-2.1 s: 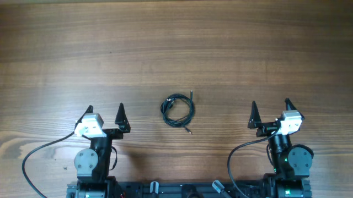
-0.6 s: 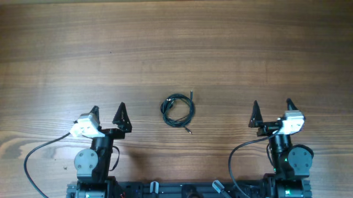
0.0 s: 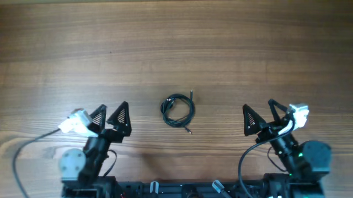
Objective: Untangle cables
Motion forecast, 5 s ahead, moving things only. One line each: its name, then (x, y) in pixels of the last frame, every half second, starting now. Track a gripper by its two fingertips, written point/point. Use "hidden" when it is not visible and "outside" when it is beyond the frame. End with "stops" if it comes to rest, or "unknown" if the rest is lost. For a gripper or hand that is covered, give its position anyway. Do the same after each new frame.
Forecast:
robot's left gripper: (105, 105)/(125, 102) (114, 102)/(134, 100) (124, 113)/(141, 105) (161, 119)/(176, 116) (152, 107)/(169, 104) (154, 105)/(167, 101) (159, 111)/(173, 108) (157, 121)/(171, 118) (160, 115)/(174, 111) (163, 114)/(173, 111) (171, 114)/(176, 112)
robot's right gripper: (244, 105)/(268, 100) (233, 115)/(252, 100) (231, 115)/(252, 119) (227, 113)/(251, 117) (211, 115)/(235, 114) (209, 113)/(233, 113) (212, 111)/(237, 111) (211, 113)/(236, 113) stops

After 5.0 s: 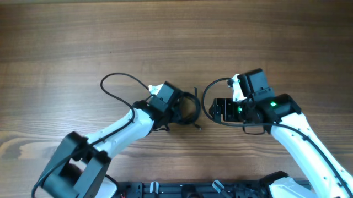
black cable bundle: (185, 108) (187, 108) (187, 108) (187, 108) (187, 108) (188, 106) (189, 102) (186, 96) (185, 96) stops
robot's left gripper: (171, 114)/(176, 112) (175, 100)/(181, 99) (162, 104)/(167, 102) (166, 111)/(173, 108) (170, 114)/(177, 112) (173, 113)/(178, 111) (178, 108)/(179, 108) (174, 101)/(174, 101) (173, 101)/(173, 101) (173, 97)/(174, 97) (177, 95)/(177, 95)
robot's right gripper: (211, 111)/(234, 112) (200, 111)/(217, 110) (207, 103)/(229, 108) (205, 105)/(228, 111) (204, 97)/(227, 102) (204, 97)/(228, 102) (205, 101)/(229, 105) (194, 99)/(209, 98) (197, 96)/(203, 96) (198, 95)/(202, 95) (206, 101)/(206, 101)

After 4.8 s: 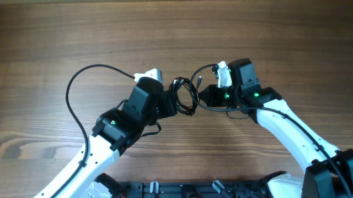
black cable bundle: (184, 96) (182, 94) (170, 91) (154, 90) (155, 99) (153, 100) stops
robot's left gripper: (175, 98)/(175, 98) (177, 95)/(177, 95) (164, 87)/(164, 87) (153, 89)/(153, 88) (156, 86)/(160, 85) (151, 97)/(154, 96) (136, 80)/(141, 76) (108, 99)/(121, 90) stops
robot's right gripper: (200, 96)/(201, 96) (205, 102)/(218, 104) (190, 107)/(208, 104) (190, 110)/(208, 106) (188, 113)/(204, 107) (195, 102)/(216, 108) (175, 118)/(195, 108) (163, 124)/(178, 109) (159, 127)/(171, 106) (166, 134)/(166, 108) (159, 134)/(157, 108)

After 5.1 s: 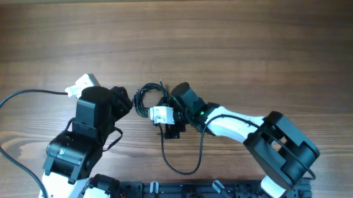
black cable bundle: (151, 100) (152, 100) (157, 99) (152, 101) (157, 91) (165, 85) (173, 82) (179, 85) (176, 90) (167, 94) (164, 102)
robot's left gripper: (109, 100)/(124, 90) (109, 100)/(124, 89) (110, 100)/(125, 90) (111, 102)/(126, 91) (128, 100)/(144, 93) (144, 89)/(159, 85) (168, 85)/(169, 85) (162, 93)/(162, 93) (139, 99)/(139, 99) (121, 99)/(121, 99) (129, 87)/(129, 87)
robot's right gripper: (159, 133)/(157, 108) (156, 131)/(156, 109) (157, 114)/(157, 113) (153, 105)/(153, 104) (162, 98)/(162, 98) (169, 92)/(169, 91) (171, 94)/(171, 93) (199, 74)/(199, 74) (236, 76)/(237, 76) (208, 76)/(209, 76) (168, 112)/(182, 85)

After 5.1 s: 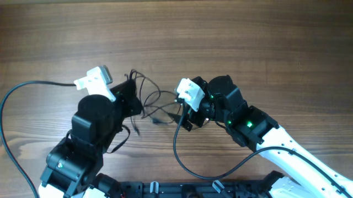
black cable bundle: (163, 105) (177, 97) (189, 96) (202, 87) stops
robot's left gripper: (132, 81)/(132, 81) (159, 72)/(159, 72) (166, 77)/(168, 78) (149, 78)/(151, 79) (144, 93)/(145, 93) stops
robot's right gripper: (169, 113)/(182, 86) (173, 104)/(189, 79) (192, 77)/(216, 62) (192, 81)/(205, 72) (197, 91)/(219, 89) (207, 101)/(224, 103) (207, 95)/(224, 96) (209, 98)/(232, 97) (208, 98)/(223, 97) (209, 97)/(221, 96) (210, 97)/(213, 96)

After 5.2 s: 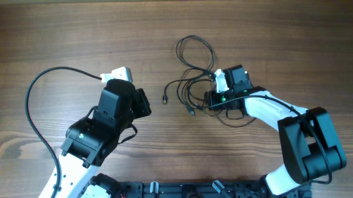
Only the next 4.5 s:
black cable bundle: (202, 87) (203, 83) (205, 85) (206, 86) (205, 88) (203, 88) (199, 89) (197, 90) stops
robot's left gripper: (143, 94)/(143, 94) (143, 94)/(143, 94) (145, 95)/(145, 95) (152, 97)/(152, 97) (153, 95)/(153, 95) (150, 101)/(150, 101) (149, 104)/(149, 104) stops
robot's right gripper: (206, 103)/(206, 103) (203, 67)/(203, 67) (210, 38)/(210, 38) (235, 19)/(235, 19) (235, 43)/(235, 43) (217, 54)/(217, 54) (203, 54)/(214, 53) (198, 51)/(209, 50) (197, 59)/(208, 58) (203, 69)/(203, 69)

